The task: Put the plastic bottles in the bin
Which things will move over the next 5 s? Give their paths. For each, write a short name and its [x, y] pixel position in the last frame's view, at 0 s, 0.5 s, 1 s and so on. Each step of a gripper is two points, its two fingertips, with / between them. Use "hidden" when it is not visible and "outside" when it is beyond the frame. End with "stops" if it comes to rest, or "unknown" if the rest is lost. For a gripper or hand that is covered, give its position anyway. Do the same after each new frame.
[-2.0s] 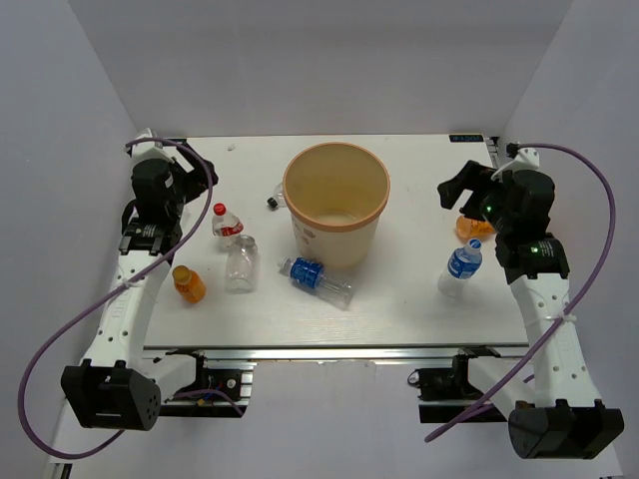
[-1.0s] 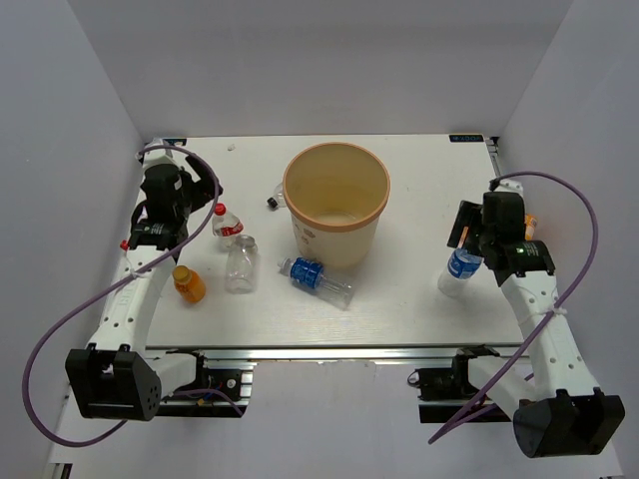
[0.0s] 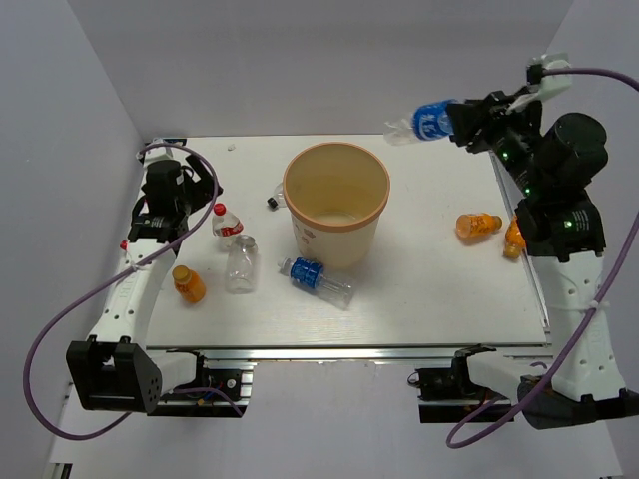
blue-label bottle with blue-white cap: [427, 122] [349, 180] [354, 211] [354, 212] [354, 212] [354, 212] [355, 212] [357, 214] [360, 212] [343, 211] [341, 211]
small red-label cola bottle: [227, 227] [227, 227] [227, 227] [228, 226] [228, 207] [254, 168] [314, 154] [334, 206] [333, 220] stops
robot's left gripper: [185, 198]/[214, 181] [187, 203]/[215, 186] [206, 209]/[235, 199] [215, 214]/[233, 210] [213, 197]/[228, 193] [223, 121]/[235, 117] [308, 136]/[318, 138] [297, 130]/[324, 134] [222, 159]/[255, 148] [197, 193]/[227, 175] [196, 200]/[225, 182]
robot's right gripper: [446, 104]/[460, 101] [350, 143]/[374, 128] [394, 123]/[424, 116] [421, 151]/[450, 151] [434, 158]/[464, 161] [443, 161]/[473, 164] [440, 167]/[469, 169] [398, 207]/[423, 185] [332, 311]/[346, 280] [330, 298]/[347, 272] [330, 306]/[343, 287]

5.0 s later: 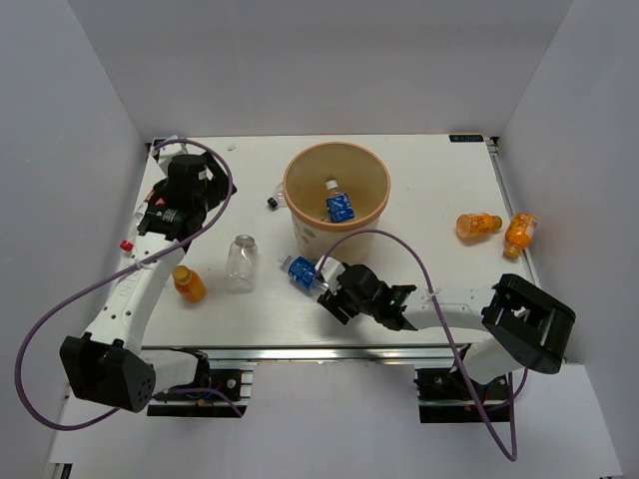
blue-label bottle with white cap: [313, 280] [305, 249] [300, 164] [331, 190] [324, 209] stops
clear plastic jar: [242, 264] [242, 264] [242, 264] [242, 264] [242, 264] [243, 264] [248, 264] [246, 220] [268, 140] [324, 188] [358, 203]
robot's left gripper: [196, 200]/[225, 182] [198, 204]/[227, 186] [196, 203]/[226, 185] [206, 215]/[234, 198] [223, 243]/[251, 229] [229, 259]/[259, 250] [237, 258]/[263, 250] [232, 228]/[258, 218] [249, 127]/[277, 121] [315, 146]/[342, 148] [261, 107]/[292, 103]
robot's right gripper: [330, 307]/[343, 287] [314, 301]/[326, 278] [308, 208]/[328, 187] [338, 193]/[367, 178] [375, 150]/[408, 141] [415, 161]/[447, 161] [419, 169]/[450, 172] [425, 168]/[456, 171] [436, 169]/[468, 173] [483, 185]/[511, 201] [472, 201]/[493, 221]

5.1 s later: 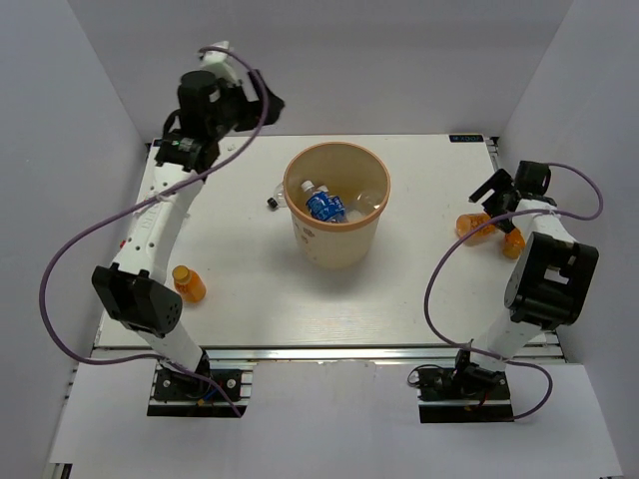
clear plastic jar: [361, 205] [363, 202] [363, 202] [363, 202] [358, 200] [348, 195] stops
orange juice bottle: [478, 226] [473, 223] [472, 210] [381, 137] [330, 211] [324, 219] [324, 219] [324, 219] [324, 219] hidden hidden
orange juice bottle: [189, 284] [189, 284] [189, 284] [189, 284] [189, 284] [189, 284] [192, 276] [224, 211] [305, 162] [351, 208] [348, 213]
robot's left gripper: [250, 107]/[282, 102] [170, 173]/[196, 154] [171, 175]/[196, 155] [176, 191]/[198, 168] [167, 262]/[192, 237] [173, 293]/[198, 269] [184, 293]/[202, 276] [197, 217]/[213, 198] [306, 146]/[330, 142] [305, 130]/[335, 128] [185, 169]/[213, 150]
robot's right gripper: [471, 200]/[492, 220] [457, 209]/[477, 229] [453, 203]/[471, 215] [372, 153]/[393, 141] [331, 193]/[352, 173] [352, 152]/[382, 138] [412, 147]/[445, 145] [446, 166]/[478, 174] [459, 188]/[491, 199] [492, 194]/[526, 209] [518, 206]/[549, 219]

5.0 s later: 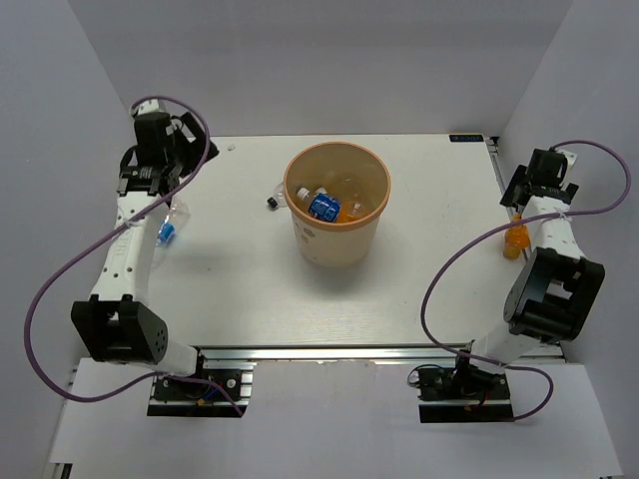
orange juice bottle: [348, 213] [348, 213] [348, 213] [348, 213] [346, 214] [335, 216] stops
orange juice bottle: [517, 236] [513, 234] [508, 212] [398, 164] [330, 186] [323, 187] stops
small black-capped cola bottle: [288, 194] [288, 194] [288, 194] [288, 194] [288, 194] [288, 193] [291, 187] [282, 159] [252, 90] [321, 138] [343, 189]
robot's left gripper: [186, 164]/[215, 146] [168, 193]/[193, 170] [168, 196]/[192, 172] [191, 205]/[217, 187] [244, 188]/[269, 191] [271, 166]/[292, 176] [284, 183]/[302, 192] [273, 178]/[290, 183] [248, 103]/[271, 103] [314, 144]/[334, 153] [290, 143]/[320, 151]
robot's right gripper: [517, 204]/[549, 217] [505, 230]/[532, 239] [497, 201]/[519, 209] [369, 158]/[388, 143] [321, 171]/[343, 150] [375, 140]/[407, 123] [408, 143]/[445, 132] [410, 150]/[446, 142] [416, 167]/[451, 163] [422, 180]/[456, 179] [430, 182]/[465, 184]

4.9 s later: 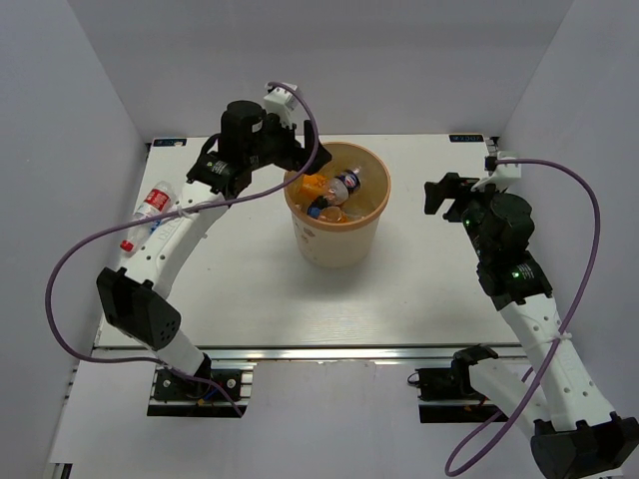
small black-capped cola bottle: [340, 188] [350, 195] stops
tall clear blue-label water bottle: [161, 235] [163, 235] [164, 235] [166, 236] [177, 221] [225, 159] [324, 155] [349, 159] stops
robot's left gripper: [303, 145]/[331, 155] [179, 152]/[213, 143] [150, 215]/[182, 207] [154, 236]/[183, 232] [173, 232]/[191, 226] [233, 129]/[251, 131] [336, 120]/[352, 129] [334, 132]/[358, 145] [250, 115]/[285, 120] [152, 182]/[184, 182] [126, 208]/[157, 206]
robot's right gripper: [428, 182]/[463, 183] [448, 180]/[480, 188] [441, 173]/[470, 181] [441, 166]/[469, 173] [443, 165]/[471, 172] [446, 174]/[476, 180] [447, 177]/[477, 183] [447, 179]/[477, 185] [447, 179]/[477, 185] [445, 182]/[474, 188] [441, 185]/[469, 192]

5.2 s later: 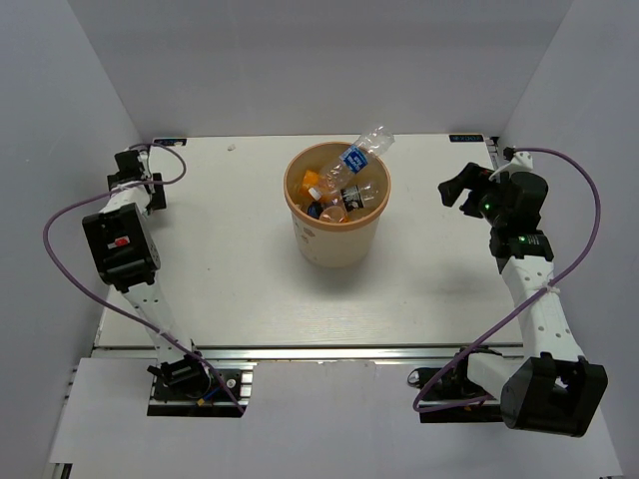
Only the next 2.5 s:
tall red-label cola bottle: [138, 209] [149, 200] [260, 117] [329, 148] [347, 183] [325, 194]
robot's left gripper: [123, 210]/[153, 208] [142, 206]/[160, 203] [263, 110]/[278, 115] [348, 134]/[360, 155] [353, 157]/[367, 188] [279, 99]/[314, 113]

